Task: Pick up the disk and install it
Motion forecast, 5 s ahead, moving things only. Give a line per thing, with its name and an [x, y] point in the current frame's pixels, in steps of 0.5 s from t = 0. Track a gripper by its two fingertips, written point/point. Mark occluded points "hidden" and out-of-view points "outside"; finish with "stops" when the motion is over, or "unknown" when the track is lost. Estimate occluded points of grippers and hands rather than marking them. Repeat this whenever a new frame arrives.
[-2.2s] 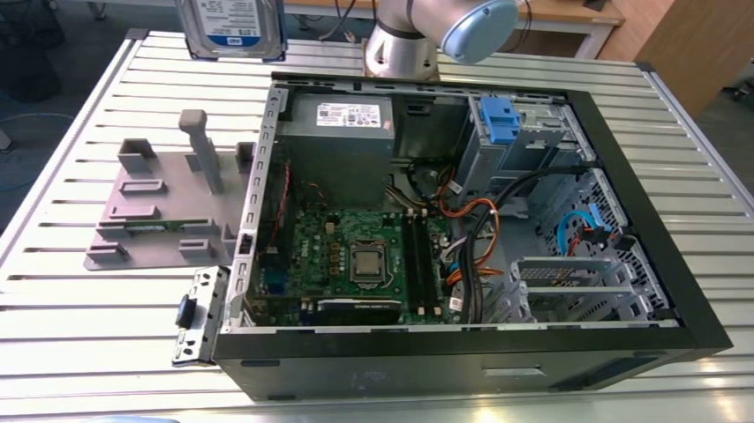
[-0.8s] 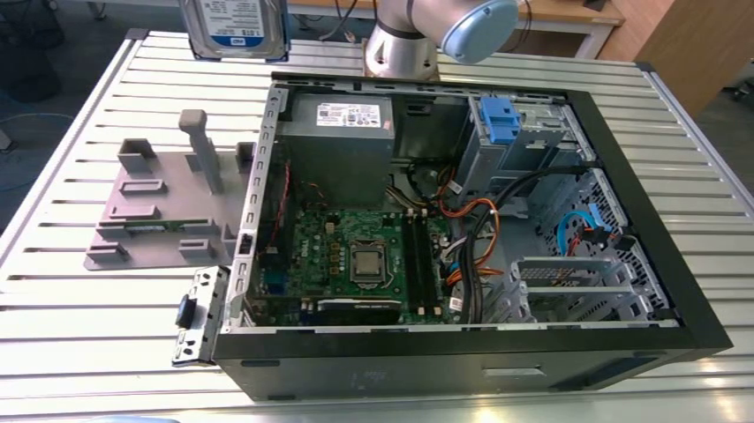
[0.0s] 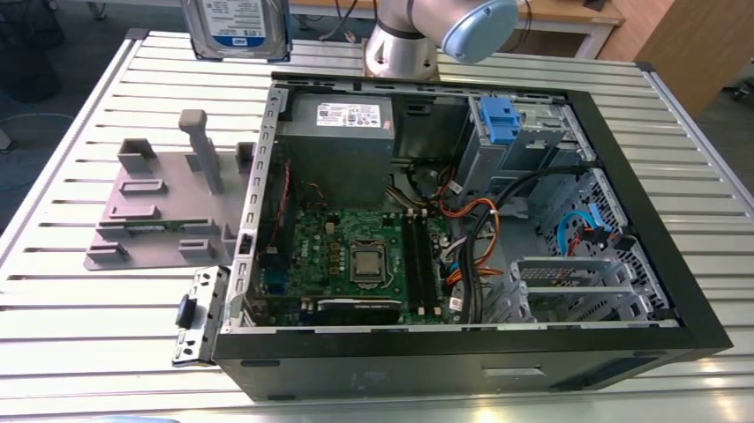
hard disk in blue caddy: [238, 27] [240, 27] [242, 27] [244, 27] [245, 27] [247, 28] [248, 28] stops

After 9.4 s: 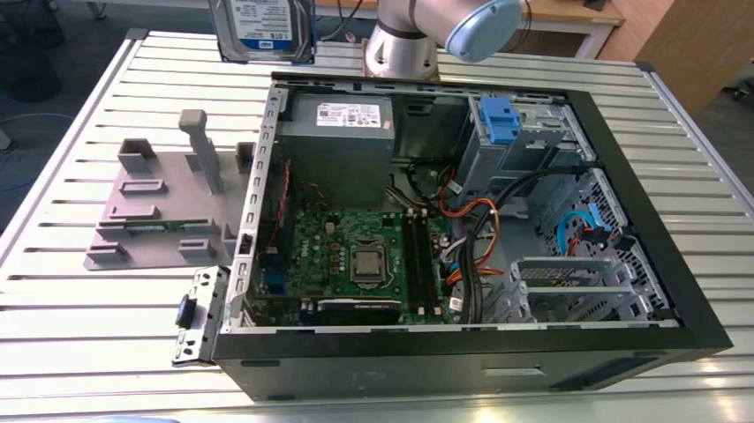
hard disk in blue caddy: [263, 28] [269, 29] [276, 31] [282, 32] stops

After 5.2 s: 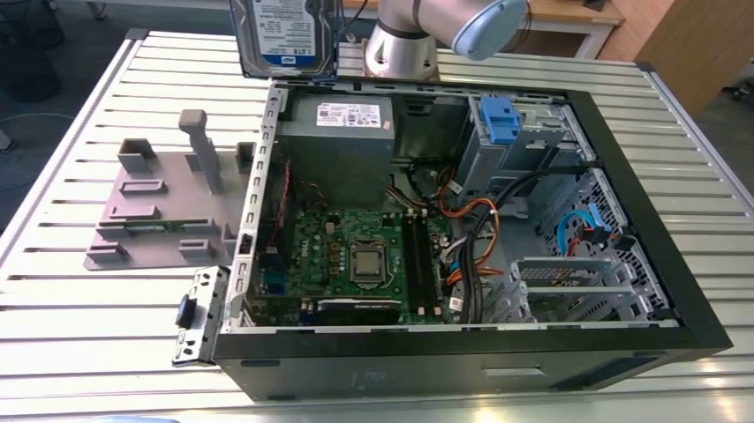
hard disk in blue caddy: [285, 36] [286, 38] [287, 39] [288, 39] [290, 39] [292, 39] [294, 39] [295, 40] stops

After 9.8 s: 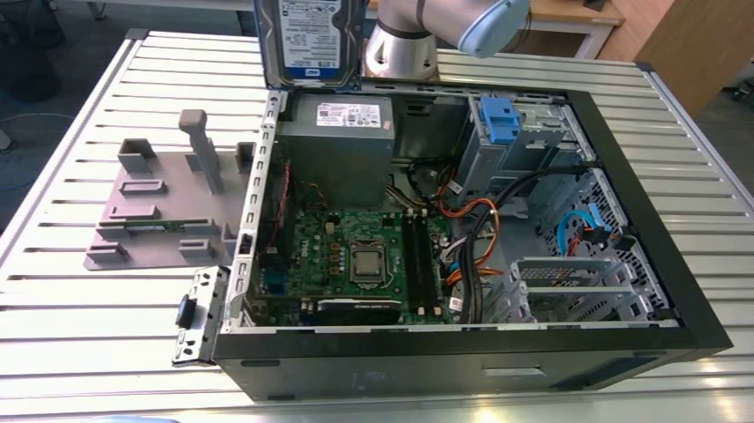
hard disk in blue caddy: [310, 41] [311, 41] [313, 41] [315, 42] [318, 43] [323, 43] [328, 43] [331, 44] [333, 45] stops
gripper: outside outside/[286, 0] outside/[287, 0] outside/[289, 1] outside/[294, 1] outside/[301, 3] outside/[305, 5] outside/[308, 8] outside/[310, 10] stops

